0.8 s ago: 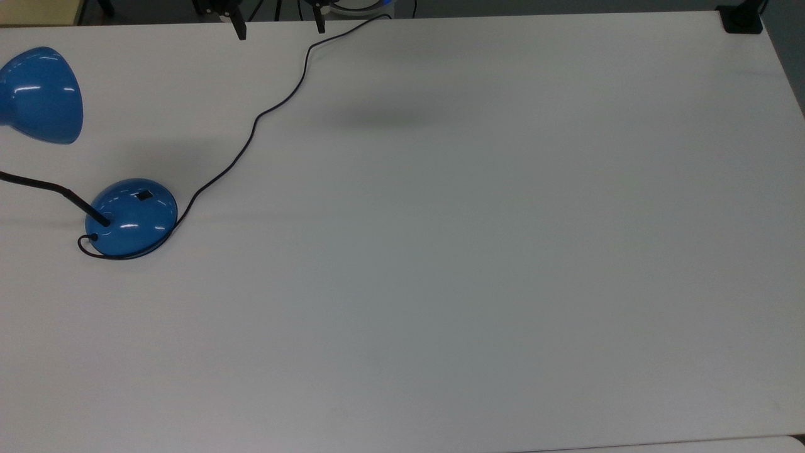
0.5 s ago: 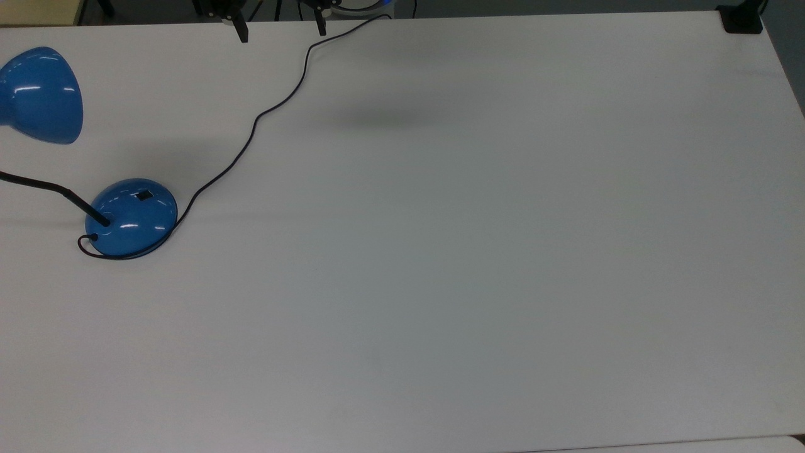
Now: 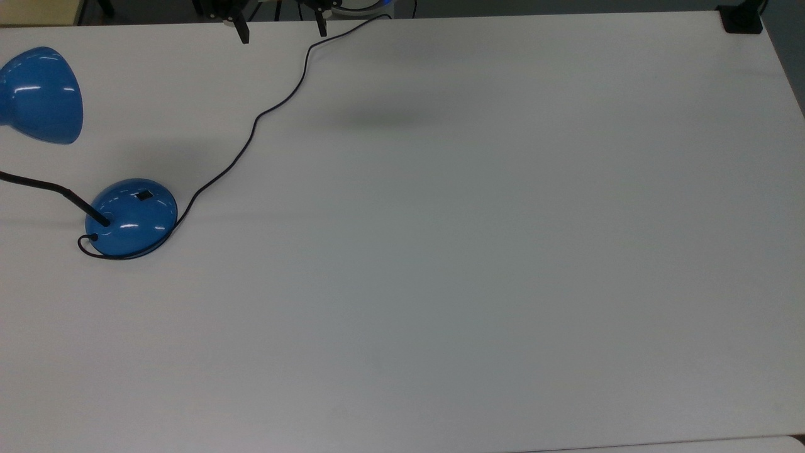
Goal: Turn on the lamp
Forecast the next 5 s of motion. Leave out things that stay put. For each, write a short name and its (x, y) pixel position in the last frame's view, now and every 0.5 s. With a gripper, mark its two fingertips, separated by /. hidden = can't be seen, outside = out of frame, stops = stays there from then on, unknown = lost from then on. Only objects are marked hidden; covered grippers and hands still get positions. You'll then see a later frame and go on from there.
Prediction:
gripper: (249, 36)/(318, 29) (242, 41)/(310, 27) (206, 63)/(270, 47) (197, 102)/(219, 101) (187, 158)/(188, 159) (154, 186)/(154, 186) (137, 193)/(137, 194) (136, 197)/(136, 197) (142, 196)/(142, 196) (224, 174)/(226, 174) (242, 83)/(296, 87)

